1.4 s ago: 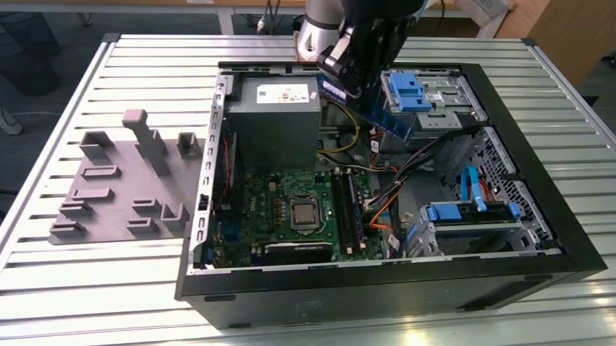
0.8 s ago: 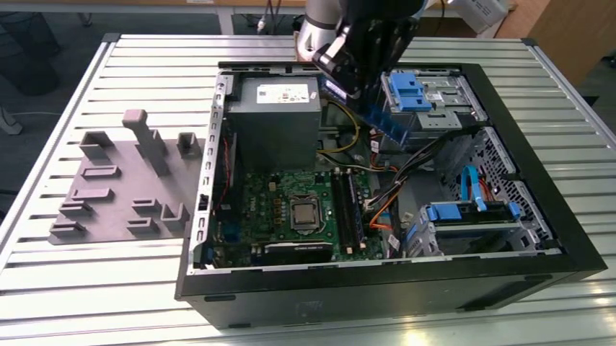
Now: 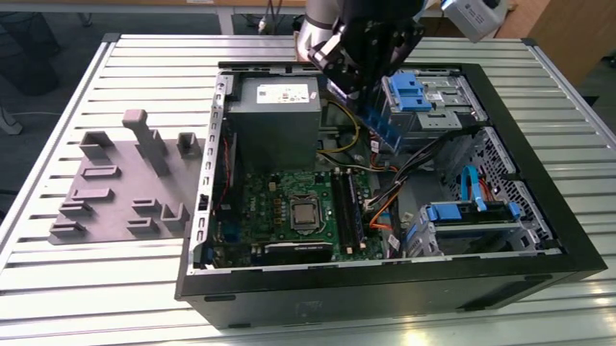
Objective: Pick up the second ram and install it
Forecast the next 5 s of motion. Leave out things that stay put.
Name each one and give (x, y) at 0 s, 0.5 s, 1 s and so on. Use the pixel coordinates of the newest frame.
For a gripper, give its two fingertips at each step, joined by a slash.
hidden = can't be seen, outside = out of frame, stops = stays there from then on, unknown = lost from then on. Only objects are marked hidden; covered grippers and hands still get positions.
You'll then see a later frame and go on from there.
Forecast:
blue RAM stick: (364, 111) (364, 112) (364, 113) (363, 114) (363, 114) (362, 115) (362, 116) (361, 117) (360, 123) (359, 129) (358, 135)
gripper: (356, 110)/(353, 111) (356, 110)/(354, 111) (357, 111)/(354, 112) (357, 112)/(354, 113) (357, 113)/(354, 113) (357, 113)/(354, 113) (357, 114)/(354, 114) (357, 115)/(354, 115) (356, 119)/(353, 119) (355, 125)/(351, 124) (353, 130)/(350, 130)

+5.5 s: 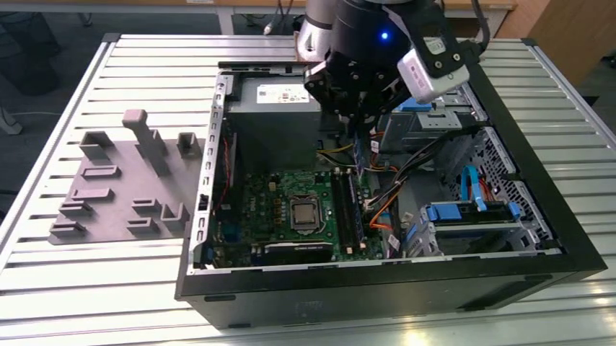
blue RAM stick: (358, 140) (358, 144) (360, 150) (364, 156) (361, 160) (358, 165) (355, 169) (352, 174) (351, 177) (350, 181) (349, 185)
gripper: (352, 135)/(350, 135) (352, 139)/(349, 140) (354, 145)/(351, 145) (359, 149)/(356, 149) (357, 152)/(354, 152) (353, 156)/(350, 156) (348, 158)/(346, 158) (347, 162)/(344, 162) (346, 165)/(344, 165) (346, 169)/(343, 169) (345, 173)/(342, 173)

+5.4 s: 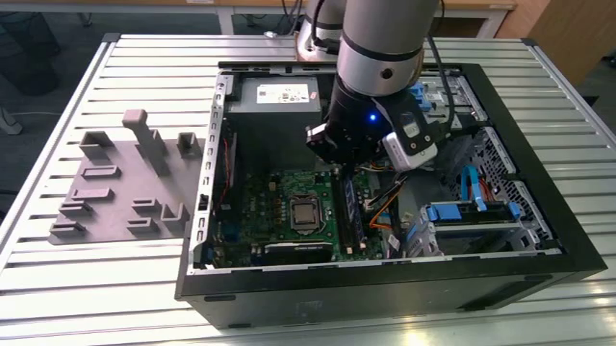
blue RAM stick: (348, 189) (348, 193) (347, 196) (348, 197) (348, 199) (348, 201) (348, 202) (348, 203) stops
gripper: (344, 176)/(342, 176) (344, 180)/(341, 180) (343, 182)/(341, 182) (343, 182)/(341, 182) (343, 183)/(341, 183) (343, 186)/(341, 186) (343, 188)/(341, 188) (343, 188)/(341, 188) (344, 188)/(341, 188) (343, 191)/(341, 191) (343, 194)/(341, 194)

